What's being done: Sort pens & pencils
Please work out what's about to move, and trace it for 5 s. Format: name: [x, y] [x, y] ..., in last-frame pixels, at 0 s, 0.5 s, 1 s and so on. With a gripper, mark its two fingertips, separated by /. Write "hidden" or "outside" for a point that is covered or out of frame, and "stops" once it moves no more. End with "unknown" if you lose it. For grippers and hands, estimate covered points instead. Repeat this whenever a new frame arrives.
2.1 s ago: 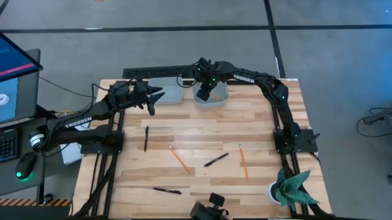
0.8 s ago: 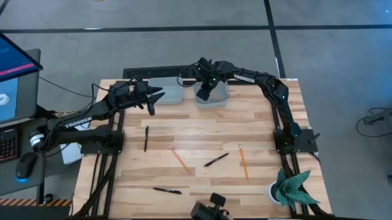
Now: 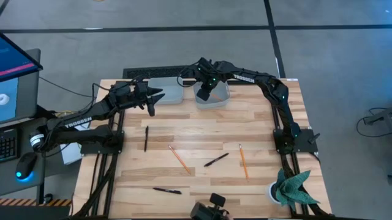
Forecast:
robot's left gripper: [163, 90]/[165, 93] [163, 90]/[165, 93] [163, 90]/[165, 93] [163, 90]/[165, 93] [163, 90]/[165, 93] [163, 89]/[165, 93] [163, 90]/[165, 93] [164, 93]/[166, 96] [166, 98]/[167, 102] [167, 100]/[168, 104] [167, 103]/[168, 107]
robot's right gripper: [204, 90]/[205, 88] [204, 90]/[205, 88] [204, 90]/[205, 88] [203, 91]/[205, 87] [204, 92]/[205, 89] [202, 95]/[204, 91] [204, 114]/[205, 110] [216, 132]/[216, 127] [224, 143]/[225, 139] [236, 148]/[240, 145] [240, 153]/[245, 149]

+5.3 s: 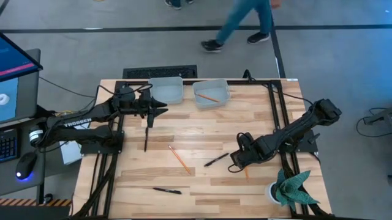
robot's right gripper: [240, 154]/[249, 149] [240, 154]/[248, 150] [238, 157]/[247, 153] [239, 161]/[248, 159] [242, 161]/[251, 159] [244, 161]/[253, 158] [244, 162]/[253, 159] [247, 162]/[251, 161] stops

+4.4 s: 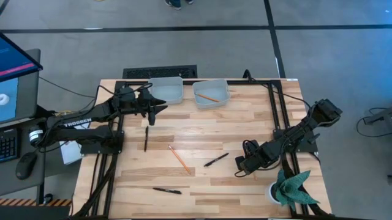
orange pencil: [249, 162] [249, 162] [249, 162] [246, 158] [237, 144] [227, 119] [221, 99] [220, 85] [217, 82] [215, 86] [215, 90]
robot's right gripper: [248, 162]/[250, 161] [248, 161]/[250, 161] [248, 161]/[250, 161] [244, 160]/[245, 159] [234, 145]/[236, 144] [224, 120]/[225, 119] [219, 98]/[220, 96] [220, 84]/[221, 83] [213, 81]/[214, 80] [210, 88]/[211, 86] [213, 92]/[214, 90]

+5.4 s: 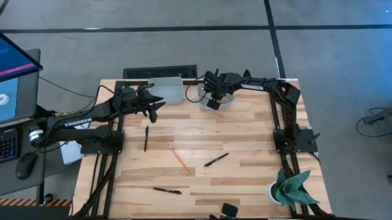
robot's left gripper: [164, 98]/[166, 102] [164, 98]/[166, 102] [164, 99]/[166, 102] [164, 98]/[166, 102] [164, 99]/[166, 102] [164, 99]/[166, 103] [165, 105]/[166, 108] [165, 109]/[167, 113] [167, 125]/[167, 129] [164, 153]/[162, 158] [172, 165]/[170, 170]
robot's right gripper: [215, 95]/[216, 94] [214, 95]/[215, 93] [214, 96]/[215, 93] [214, 94]/[215, 91] [208, 81]/[210, 78] [204, 96]/[205, 92] [199, 120]/[199, 117] [192, 141]/[193, 133] [195, 152]/[196, 142] [202, 157]/[202, 147] [206, 158]/[206, 148]

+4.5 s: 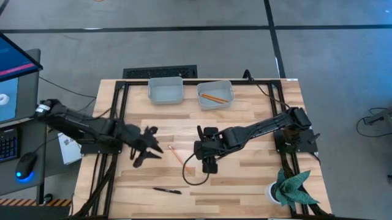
robot's left gripper: [164, 153]/[162, 158] [172, 165]/[170, 170] [173, 162]/[170, 169] [173, 156]/[169, 165] [175, 152]/[170, 159] [177, 152]/[171, 159] [175, 149]/[170, 155] [174, 150]/[170, 155] [174, 151]/[172, 154] stops

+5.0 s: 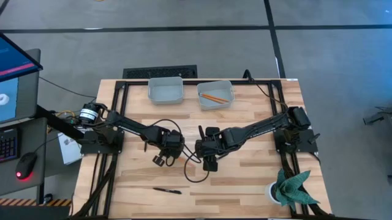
orange pencil: [183, 156] [183, 156] [185, 154] [188, 147] [191, 135] [193, 129] [192, 132] stops
robot's left gripper: [173, 152]/[173, 153] [173, 152]/[173, 152] [175, 152]/[174, 152] [178, 142]/[177, 143] [183, 132]/[182, 133] [186, 129]/[186, 130] [185, 131]/[185, 132] [187, 132]/[187, 133] stops
robot's right gripper: [204, 156]/[204, 146] [204, 156]/[205, 146] [205, 156]/[206, 146] [207, 153]/[208, 143] [207, 147]/[208, 137] [208, 142]/[209, 132] [208, 139]/[210, 129] [209, 139]/[210, 131] stops

